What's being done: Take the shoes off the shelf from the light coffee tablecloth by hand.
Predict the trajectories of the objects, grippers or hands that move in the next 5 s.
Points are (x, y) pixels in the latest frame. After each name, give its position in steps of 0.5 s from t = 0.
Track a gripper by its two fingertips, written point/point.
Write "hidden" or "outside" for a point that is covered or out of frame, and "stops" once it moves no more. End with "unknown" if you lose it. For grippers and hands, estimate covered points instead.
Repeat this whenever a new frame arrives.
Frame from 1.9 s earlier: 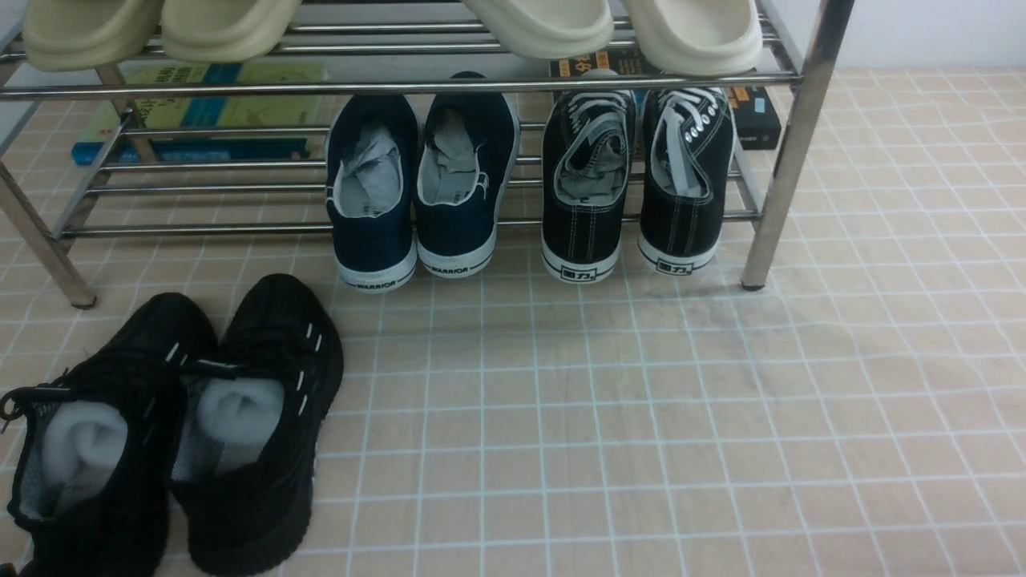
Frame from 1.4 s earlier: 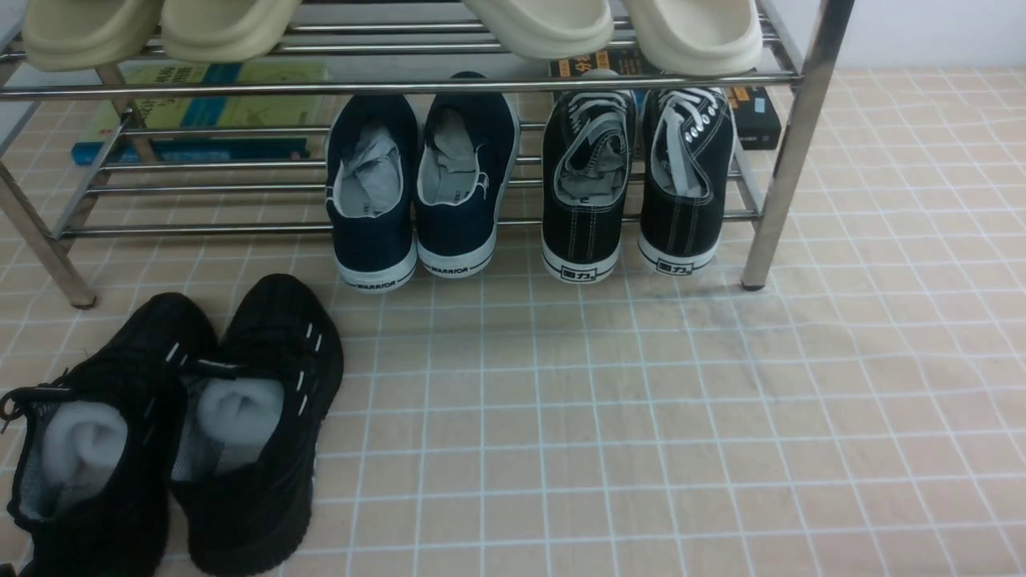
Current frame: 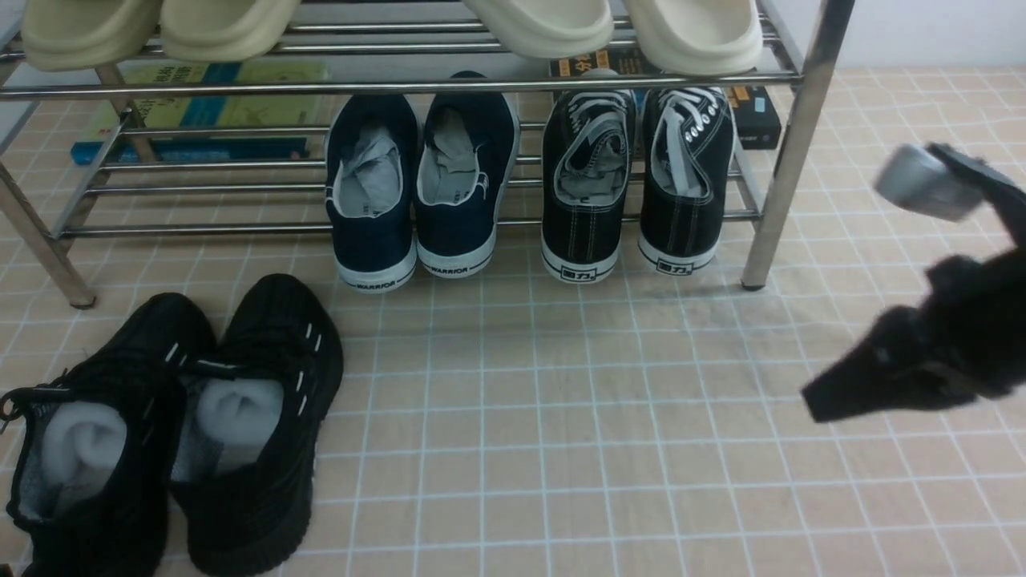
black canvas sneaker with white laces: (587, 181) (587, 181) (587, 182) (591, 206) (595, 296) (643, 363) (611, 342) (578, 356) (577, 370) stops
robot's right gripper: (811, 407)/(818, 406) (568, 233)/(613, 221) (519, 208)/(561, 192) (573, 213)/(575, 212) (573, 242)/(576, 240) (620, 399)/(624, 397) (579, 356)/(583, 354) (543, 382)/(560, 375) (569, 240)/(570, 240) (627, 168)/(671, 155) (637, 206)/(670, 194)

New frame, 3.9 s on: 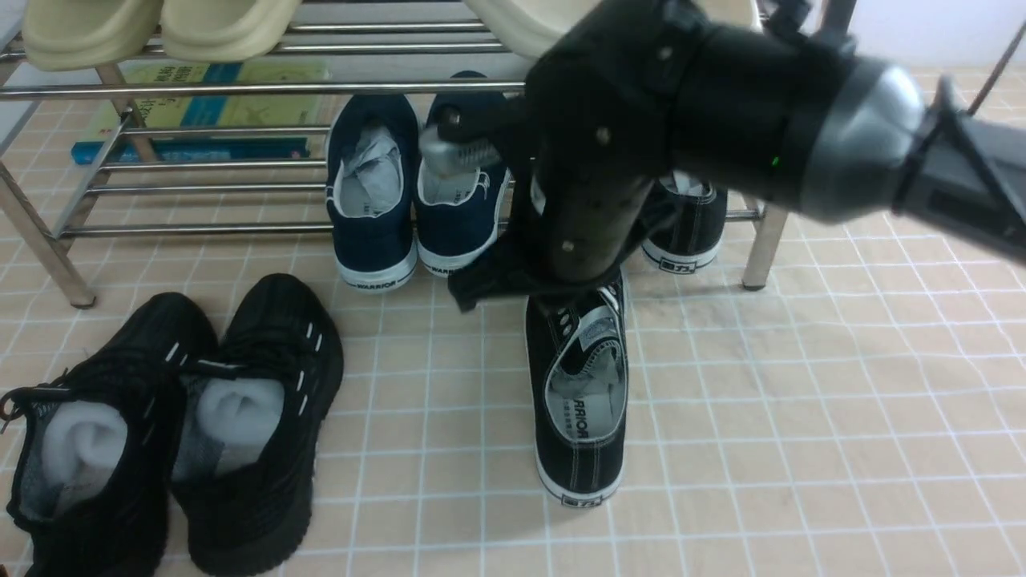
black canvas sneaker with white laces: (686, 175) (686, 175) (686, 175) (723, 257) (770, 361) (740, 349) (708, 333) (697, 353) stops
robot's right gripper: (545, 314)/(557, 309) (626, 169)/(658, 159) (634, 196)/(676, 181) (674, 231)/(677, 230) (739, 373)/(742, 371) (707, 370)/(710, 368) (680, 353)/(685, 352) (659, 353)/(691, 345) (778, 197)/(799, 188) outside (940, 474)/(941, 474)

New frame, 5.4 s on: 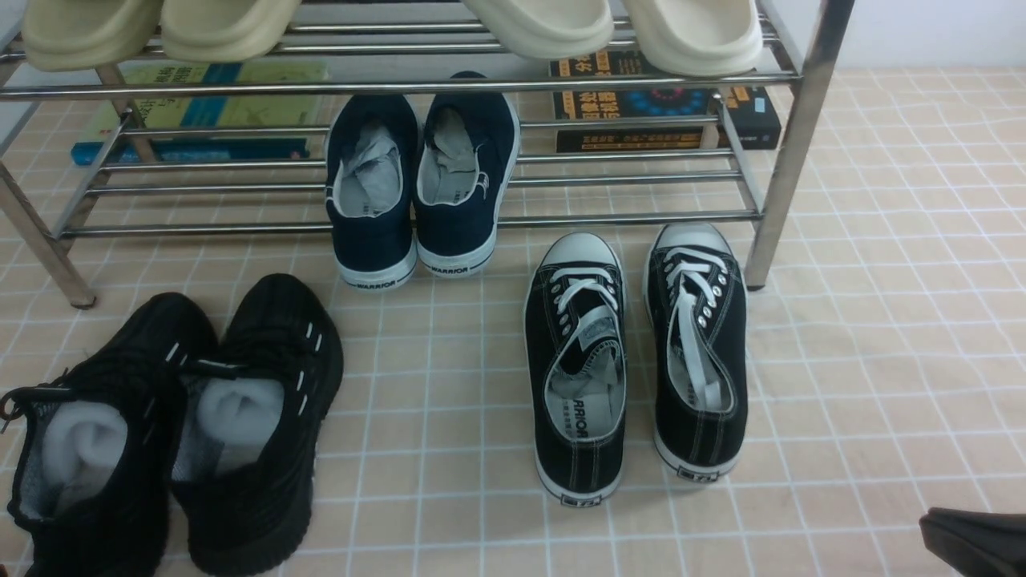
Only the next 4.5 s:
robot's right gripper: (935, 537)/(937, 535) outside outside outside outside outside outside stops

